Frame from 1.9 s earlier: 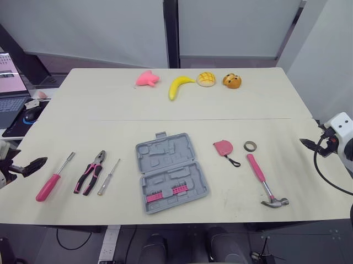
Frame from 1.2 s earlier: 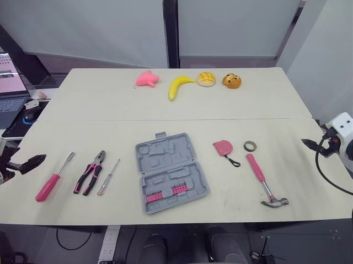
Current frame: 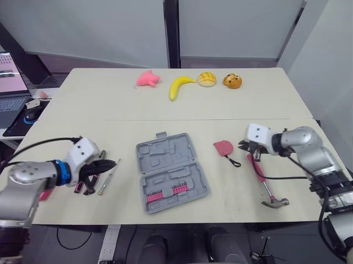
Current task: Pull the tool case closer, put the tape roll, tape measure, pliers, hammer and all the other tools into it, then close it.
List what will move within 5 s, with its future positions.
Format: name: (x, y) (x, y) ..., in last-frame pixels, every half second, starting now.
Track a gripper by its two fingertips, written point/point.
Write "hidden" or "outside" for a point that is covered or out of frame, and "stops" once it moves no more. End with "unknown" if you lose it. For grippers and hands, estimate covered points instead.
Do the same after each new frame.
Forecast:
grey tool case: (171, 173) (171, 173) (172, 172) (175, 171) (180, 173) (187, 181) (190, 188) (190, 194) (190, 199) stops
left gripper: (116, 162)/(116, 164) (129, 171)/(129, 173) (141, 174)/(141, 176) (148, 169)/(149, 171) (153, 171)/(154, 172) (160, 177)/(160, 179) (163, 183)/(163, 184) (163, 188)/(163, 190) (162, 192)/(162, 194) stops
right gripper: (238, 143)/(238, 147) (220, 152)/(220, 155) (205, 158)/(205, 161) (201, 160)/(201, 163) (207, 165)/(207, 167) (215, 175)/(215, 177) (218, 183)/(218, 185) (218, 188)/(218, 190) (218, 192)/(218, 194) stops

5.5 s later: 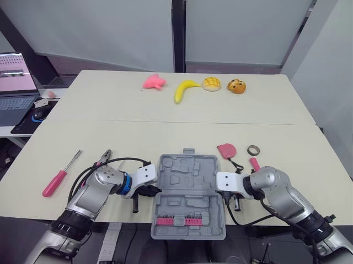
left gripper: (162, 190)/(162, 191) (162, 190)/(162, 191) (162, 190)/(162, 191) (111, 181)/(119, 183) (61, 171)/(76, 175) (11, 162)/(33, 166) (46, 139)/(63, 150) (145, 127)/(152, 152) (194, 138)/(200, 168) (201, 135)/(207, 166) (200, 136)/(205, 167)
right gripper: (216, 190)/(216, 192) (217, 191)/(217, 192) (217, 191)/(217, 193) (249, 177)/(246, 183) (280, 164)/(274, 174) (311, 151)/(302, 164) (297, 138)/(288, 155) (269, 136)/(262, 153) (260, 143)/(259, 152) (257, 146)/(254, 152) (256, 150)/(256, 153)

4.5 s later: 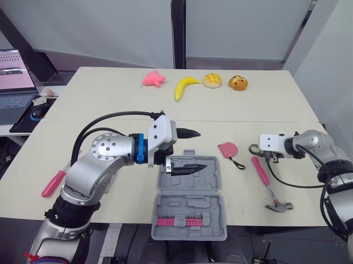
black tape roll: (255, 149) (257, 149) (231, 153) (206, 156) (178, 162) (171, 163) stops
left gripper: (201, 135)/(207, 166) (200, 136)/(205, 167) (177, 141)/(183, 170) (154, 146)/(161, 173) (140, 154)/(145, 179) (135, 155)/(141, 180) (134, 155)/(140, 180) (133, 156)/(139, 181) (131, 155)/(137, 180) (128, 153)/(135, 178) (125, 151)/(132, 175)
right gripper: (257, 146)/(254, 152) (256, 150)/(256, 153) (231, 154)/(231, 157) (206, 158)/(206, 161) (176, 164)/(176, 167) (169, 165)/(169, 167) (168, 164)/(168, 167) (168, 164)/(167, 168) (168, 160)/(167, 167) (171, 153)/(169, 160) (173, 146)/(171, 153)

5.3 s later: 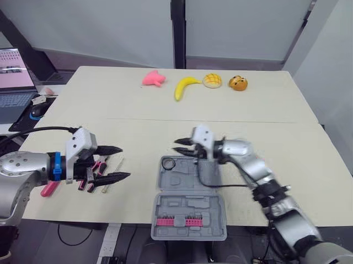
pink tape measure: hidden hidden (226, 148) (226, 148) (227, 149) (228, 149) (228, 149) (231, 153) (240, 168) (251, 193) (250, 199)
left gripper: (123, 150)/(131, 174) (64, 159)/(78, 174) (15, 165)/(33, 175) (29, 160)/(44, 172) (103, 149)/(114, 170) (177, 139)/(184, 168) (191, 139)/(196, 170) (191, 144)/(196, 174) (193, 153)/(196, 185) (192, 171)/(190, 205) (192, 173)/(190, 207)
right gripper: (174, 141)/(172, 148) (238, 146)/(235, 159) (292, 149)/(288, 167) (283, 144)/(279, 163) (261, 152)/(254, 165) (239, 159)/(229, 167) (233, 160)/(228, 164) (238, 164)/(236, 165) (248, 178)/(246, 180) (251, 203)/(250, 207) (252, 203)/(251, 215)

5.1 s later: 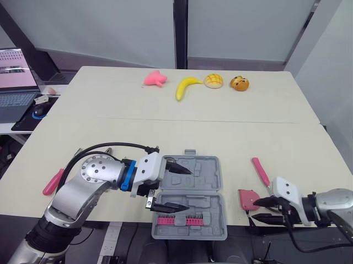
pink tape measure: (250, 200) (250, 200) (250, 200) (250, 200) (249, 199) (247, 194) (240, 180) (233, 167) (217, 166) (209, 166) (207, 168)
left gripper: (192, 174)/(190, 208) (197, 177)/(194, 214) (200, 178)/(196, 215) (200, 179)/(196, 217) (200, 180)/(196, 218) (197, 178)/(193, 215) (189, 172)/(189, 207) (180, 166)/(185, 199) (173, 160)/(178, 191) (170, 158)/(175, 187) (168, 156)/(173, 185)
right gripper: (253, 203)/(251, 216) (252, 189)/(255, 215) (249, 188)/(253, 215) (247, 188)/(250, 213) (246, 187)/(247, 212) (242, 182)/(243, 206) (237, 169)/(236, 191) (231, 157)/(229, 177) (216, 158)/(214, 176) (209, 158)/(208, 176) (208, 160)/(206, 177)

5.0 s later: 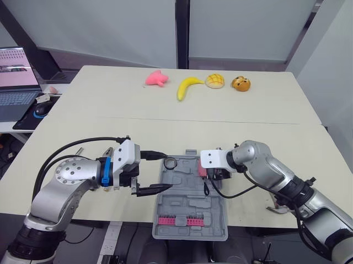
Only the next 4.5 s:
left gripper: (168, 156)/(173, 185) (167, 156)/(172, 185) (167, 157)/(172, 186) (169, 156)/(173, 186) (171, 156)/(174, 186) (173, 157)/(175, 188) (175, 158)/(177, 188) (167, 152)/(172, 180) (87, 138)/(100, 156) (21, 153)/(39, 162)
right gripper: (208, 160)/(206, 177) (209, 160)/(207, 177) (209, 160)/(208, 177) (211, 158)/(209, 176) (210, 157)/(207, 173) (205, 158)/(203, 168) (205, 159)/(203, 167) (207, 157)/(205, 165) (255, 138)/(250, 156) (296, 146)/(287, 163)

